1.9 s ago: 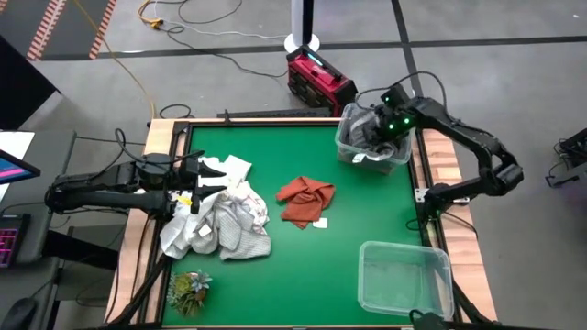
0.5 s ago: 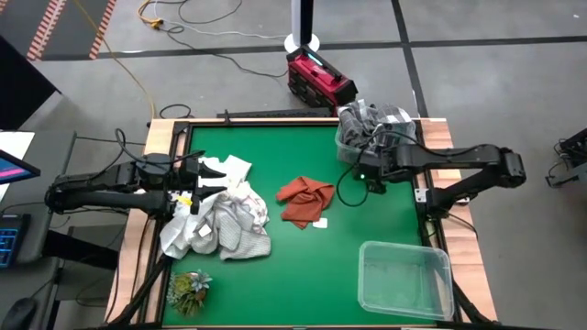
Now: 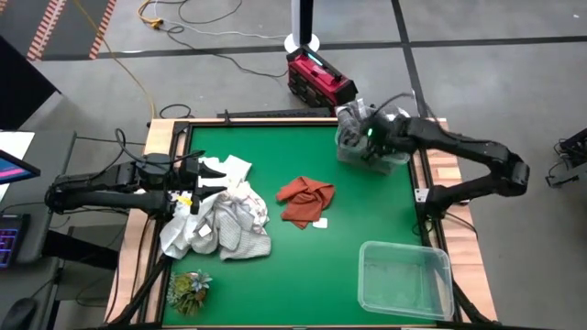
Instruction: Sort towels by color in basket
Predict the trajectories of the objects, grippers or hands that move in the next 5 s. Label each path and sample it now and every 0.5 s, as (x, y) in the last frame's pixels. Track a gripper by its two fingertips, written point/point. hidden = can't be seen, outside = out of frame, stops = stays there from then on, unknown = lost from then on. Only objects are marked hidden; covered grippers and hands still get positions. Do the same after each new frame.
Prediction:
gray plaid towel: (371, 127) (371, 129) (371, 131) (371, 132) (371, 133) (371, 135) (372, 136) (373, 138) (372, 138) (369, 139) (366, 140)
robot's right gripper: (376, 139)/(376, 138) (370, 146)/(371, 146) (369, 144)/(372, 144) (374, 150)/(384, 147) (375, 125)/(388, 120) (337, 138)/(346, 127) (347, 130)/(348, 128) (394, 133)/(394, 133) (375, 148)/(376, 148) (364, 143)/(366, 143) (363, 154)/(366, 153)

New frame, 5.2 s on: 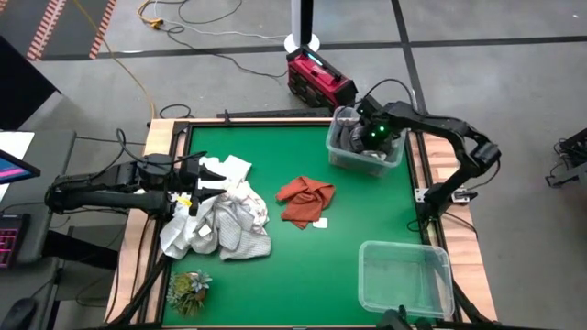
gray plaid towel: (365, 140) (365, 140) (364, 140) (365, 139) (364, 141) (362, 147) (359, 151) stops
clear plastic bin: (366, 142) (366, 143) (365, 144) (365, 145) (365, 145) (362, 148) (359, 152) stops
robot's right gripper: (365, 151)/(368, 150) (364, 149)/(367, 148) (364, 144)/(376, 139) (374, 127)/(387, 121) (360, 109)/(373, 102) (359, 136)/(371, 128) (359, 138)/(371, 129) (353, 162)/(364, 154) (361, 152)/(374, 147) (367, 157)/(380, 150) (374, 153)/(381, 141)

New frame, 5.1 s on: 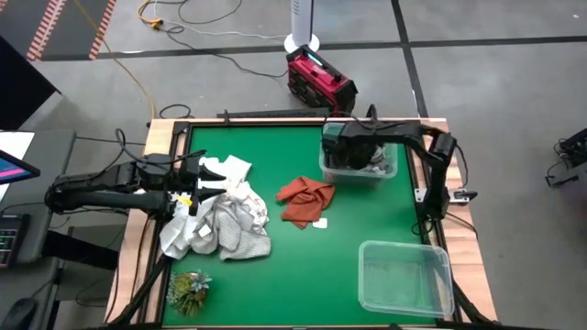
rust-orange towel: (305, 201) (305, 201) (305, 201) (305, 201) (305, 201) (305, 201) (305, 201) (305, 198) (302, 187) (316, 161) (330, 157)
robot's left gripper: (226, 180)/(227, 191) (226, 180)/(226, 191) (226, 181)/(226, 191) (226, 180)/(226, 191) (232, 176)/(232, 187) (256, 187)/(257, 198) (253, 184)/(253, 195) (241, 185)/(241, 197) stops
robot's right gripper: (374, 153)/(379, 140) (373, 135)/(379, 122) (367, 144)/(375, 132) (378, 121)/(392, 111) (333, 166)/(344, 153) (310, 195)/(317, 179) (292, 209)/(296, 194) (295, 207)/(299, 194) (298, 206)/(298, 204) (321, 147)/(322, 146) (341, 143)/(342, 142)

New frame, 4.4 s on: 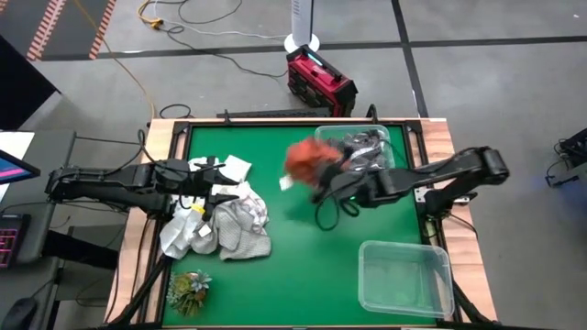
rust-orange towel: (313, 161) (327, 158) (341, 155) (352, 152) stops
robot's left gripper: (239, 185)/(239, 197) (239, 185)/(239, 196) (239, 185)/(239, 197) (239, 185)/(239, 197) (239, 185)/(239, 197) (237, 194)/(236, 205) (236, 215)/(234, 226) (213, 187)/(215, 198) (203, 189)/(204, 197) (223, 175)/(223, 175) (204, 183)/(206, 186)
robot's right gripper: (308, 162)/(308, 161) (344, 136)/(344, 135) (346, 148)/(347, 147) (345, 154)/(347, 151) (345, 145)/(354, 135) (319, 163)/(327, 149) (307, 186)/(313, 171) (309, 167)/(317, 153) (309, 167)/(317, 153) (300, 174)/(305, 158) (298, 174)/(303, 158)

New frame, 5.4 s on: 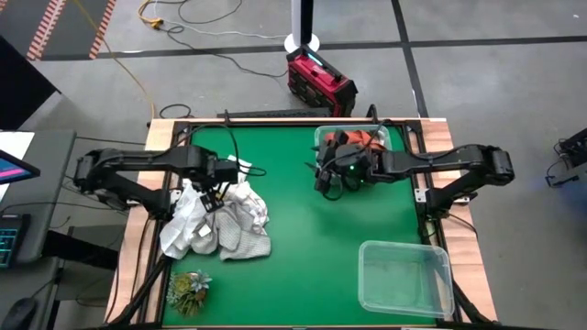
plain white towel: (184, 222) (184, 221) (184, 221) (198, 198) (220, 177) (257, 170) (273, 172) (286, 171) (343, 191) (386, 219) (404, 245)
robot's left gripper: (203, 182)/(208, 196) (183, 182)/(190, 194) (190, 190)/(194, 197) (206, 178)/(206, 178) (241, 152)/(241, 153) (272, 161)/(272, 161) (276, 158)/(276, 158) (267, 143)/(267, 152) (256, 148)/(254, 167) (249, 141)/(251, 158) (245, 145)/(247, 161)
robot's right gripper: (305, 163)/(311, 148) (305, 162)/(311, 147) (304, 161)/(310, 146) (303, 162)/(309, 147) (281, 172)/(285, 154) (270, 171)/(273, 153) (261, 172)/(264, 155) (276, 168)/(276, 166) (345, 176)/(345, 175) (407, 231)/(406, 230) (391, 239)/(390, 238)

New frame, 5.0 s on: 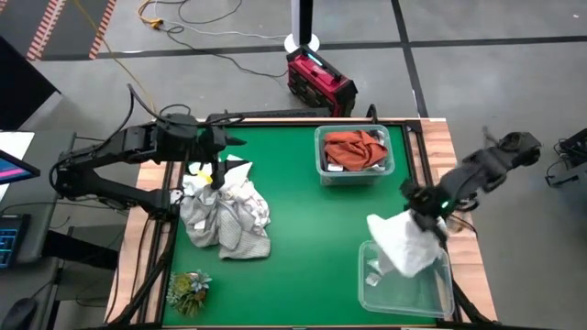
plain white towel: (405, 244) (398, 261) (396, 273) (399, 275) (401, 277) stops
robot's left gripper: (245, 145)/(247, 161) (241, 148)/(243, 164) (244, 147)/(246, 163) (255, 157)/(257, 173) (251, 171)/(251, 187) (250, 172)/(249, 189) (247, 181)/(245, 197) (237, 210)/(231, 225) (234, 212)/(231, 226) (232, 212)/(228, 225) (252, 205)/(252, 206)
robot's right gripper: (392, 237)/(392, 236) (394, 263)/(394, 263) (396, 288)/(396, 288) (381, 293)/(381, 293) (398, 285)/(399, 285) (390, 289)/(392, 288) (395, 284)/(407, 279) (367, 237)/(374, 232) (320, 201)/(326, 189) (294, 201)/(301, 188) (291, 217)/(295, 202)

